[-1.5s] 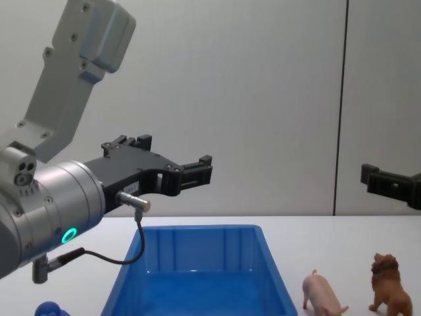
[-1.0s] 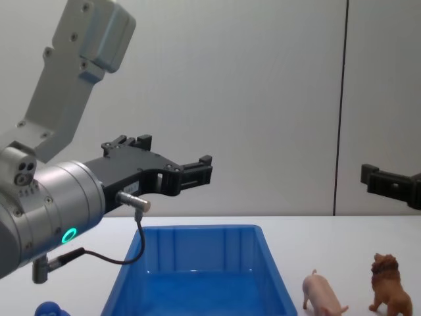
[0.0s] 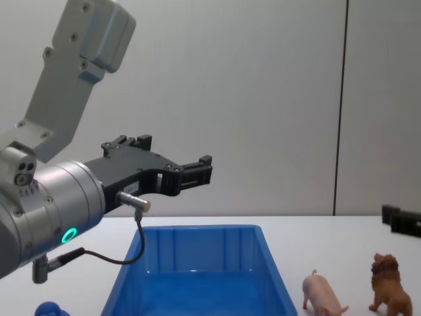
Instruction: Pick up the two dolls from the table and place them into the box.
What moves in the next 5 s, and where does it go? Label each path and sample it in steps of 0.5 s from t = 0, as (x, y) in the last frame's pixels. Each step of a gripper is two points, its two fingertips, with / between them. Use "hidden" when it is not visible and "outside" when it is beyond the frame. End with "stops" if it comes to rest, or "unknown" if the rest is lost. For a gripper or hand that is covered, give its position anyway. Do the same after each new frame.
brown toy lion: (390, 288) (390, 288) (390, 288) (390, 288) (385, 279) (370, 222) (309, 227) (237, 248) (175, 299) stops
right gripper: (387, 215)/(420, 201) (381, 249)/(420, 237) (375, 283)/(418, 274) (373, 308)/(415, 302) (382, 301)/(409, 297) (364, 240)/(390, 237) (305, 214)/(332, 210) (236, 197)/(264, 193) (218, 212)/(264, 204) (262, 217)/(313, 207) (300, 248)/(354, 238)

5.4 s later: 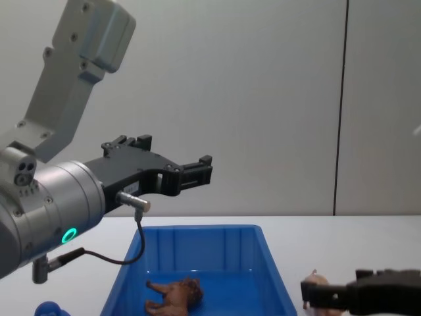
brown toy lion: (176, 300) (176, 300) (176, 300) (176, 300) (176, 300) (170, 300) stops
pink toy pig: (322, 297) (322, 297) (320, 295) (314, 256) (283, 188) (189, 280) (217, 311) stops
left gripper: (146, 142)/(207, 163) (146, 142)/(207, 163) (146, 142)/(207, 163) (146, 142)/(207, 163) (146, 142)/(207, 163) (146, 142)/(207, 163) (146, 142)/(207, 163) (143, 142)/(204, 164) (126, 153)/(188, 176) (86, 190)/(151, 213) (42, 240)/(108, 261)
right gripper: (306, 291)/(361, 278) (305, 312)/(356, 301) (312, 310)/(343, 302) (309, 269)/(335, 262) (279, 201)/(305, 194) (235, 205)/(273, 197) (239, 216)/(292, 204) (280, 215)/(332, 201) (308, 213)/(359, 199) (314, 213)/(365, 198) (315, 212)/(366, 197)

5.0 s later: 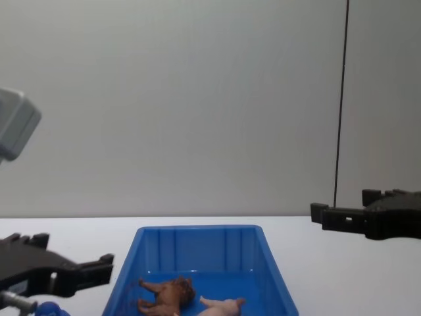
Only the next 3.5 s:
round blue toy: (52, 315) (52, 315) (52, 315) (53, 313) (57, 299) (75, 260) (115, 245) (151, 305)
left gripper: (42, 240)/(108, 261) (1, 269)/(67, 289) (6, 288)/(71, 304) (14, 301)/(74, 314) (34, 290)/(76, 303) (61, 254)/(93, 267) (111, 194)/(149, 213) (166, 165)/(216, 194)

